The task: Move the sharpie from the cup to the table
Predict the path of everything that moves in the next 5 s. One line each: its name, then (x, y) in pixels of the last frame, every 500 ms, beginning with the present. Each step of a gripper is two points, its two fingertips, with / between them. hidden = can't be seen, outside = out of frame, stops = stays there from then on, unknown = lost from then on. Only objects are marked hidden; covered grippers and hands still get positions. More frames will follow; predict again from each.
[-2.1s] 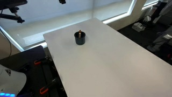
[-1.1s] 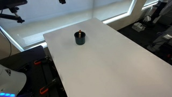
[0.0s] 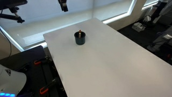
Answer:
gripper: (66, 11)/(64, 10) (68, 16)/(66, 15) (70, 18)/(67, 17) (74, 20)/(72, 19) (75, 20)/(73, 19) (76, 21)/(73, 20) (79, 23)/(78, 22) (79, 24)/(77, 23) (80, 27)/(78, 26) (80, 28)/(78, 27) (79, 28)/(77, 27)

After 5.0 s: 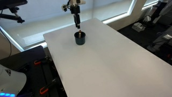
gripper: (79, 28)/(77, 27) (79, 29)/(77, 27) (79, 30)/(77, 29) (80, 31)/(78, 29) (80, 32)/(79, 31) (80, 32)/(79, 32) (80, 32)/(79, 31) (82, 31)/(80, 30) (83, 32)/(81, 31) (83, 32)/(83, 32) (83, 32)/(83, 32)

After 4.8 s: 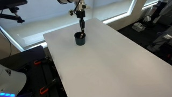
orange and white marker: (81, 37) (82, 36) (84, 30) (87, 25) (93, 24) (94, 28) (93, 34) (92, 40) (91, 44) (91, 45) (92, 49)
gripper: (83, 32)/(83, 32) (84, 32)/(83, 31) (86, 25)/(86, 24) (88, 18)/(88, 18) (95, 16)/(95, 16) (98, 20)/(98, 20) (97, 28)/(97, 27) (94, 34)/(94, 34) (94, 39)/(94, 38) (94, 40)/(94, 39) (94, 40)/(93, 39)

